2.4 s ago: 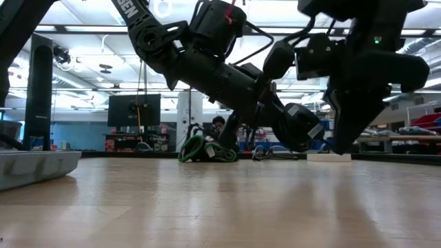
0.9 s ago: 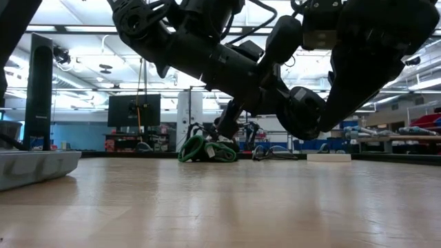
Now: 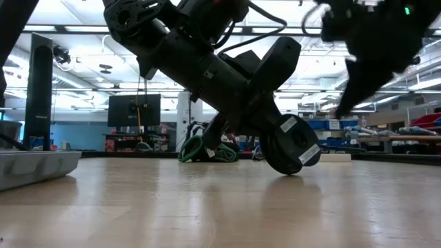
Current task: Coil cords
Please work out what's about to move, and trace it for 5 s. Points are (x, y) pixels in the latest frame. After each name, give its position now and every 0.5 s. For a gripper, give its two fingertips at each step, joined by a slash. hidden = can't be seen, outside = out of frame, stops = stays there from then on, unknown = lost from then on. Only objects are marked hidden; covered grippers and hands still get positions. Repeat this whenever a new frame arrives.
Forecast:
black spool: (290, 145) (293, 132) (296, 119) (298, 109) (295, 118) (283, 145) (288, 145) (293, 145) (295, 148) (298, 157) (300, 162)
black cord: (285, 147) (289, 135) (292, 123) (295, 114) (291, 121) (281, 147) (287, 147) (290, 153) (289, 163) (295, 167) (298, 169)
robot's left gripper: (292, 135)/(292, 135) (297, 118)/(297, 118) (296, 109)/(296, 109) (297, 94)/(297, 94) (293, 114)/(293, 114) (283, 139)/(283, 139) (283, 143)/(288, 140) (284, 137)/(293, 132) (297, 117)/(306, 112) (306, 57)/(314, 50) outside
robot's right gripper: (332, 114)/(332, 114) (346, 141)/(347, 141) (323, 137)/(323, 137) (315, 132)/(315, 132) (315, 132)/(315, 132) (327, 140)/(327, 140) (336, 140)/(335, 140) (341, 113)/(340, 115) (349, 93)/(349, 95) (356, 92)/(355, 94) (376, 34)/(372, 38)

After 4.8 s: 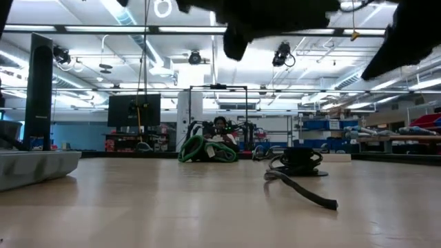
robot's left gripper: (323, 21)/(332, 7) outside outside outside outside outside outside (191, 47)/(182, 33) (128, 46)/(116, 33) (113, 24)/(101, 11) outside
robot's right gripper: (366, 80)/(365, 83) outside outside outside outside outside outside outside outside outside outside

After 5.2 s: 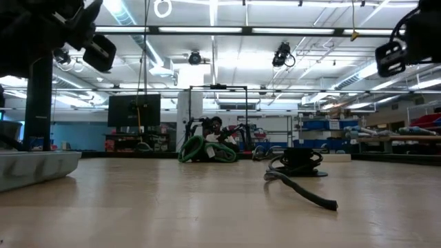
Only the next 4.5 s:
robot's left gripper: outside (96, 15)/(83, 2) (91, 32)/(79, 20) (98, 51)/(89, 40) stops
robot's right gripper: (420, 14)/(413, 17) (361, 56)/(358, 58) (337, 75)/(337, 76) (335, 79)/(335, 80) (336, 76)/(335, 77) stops

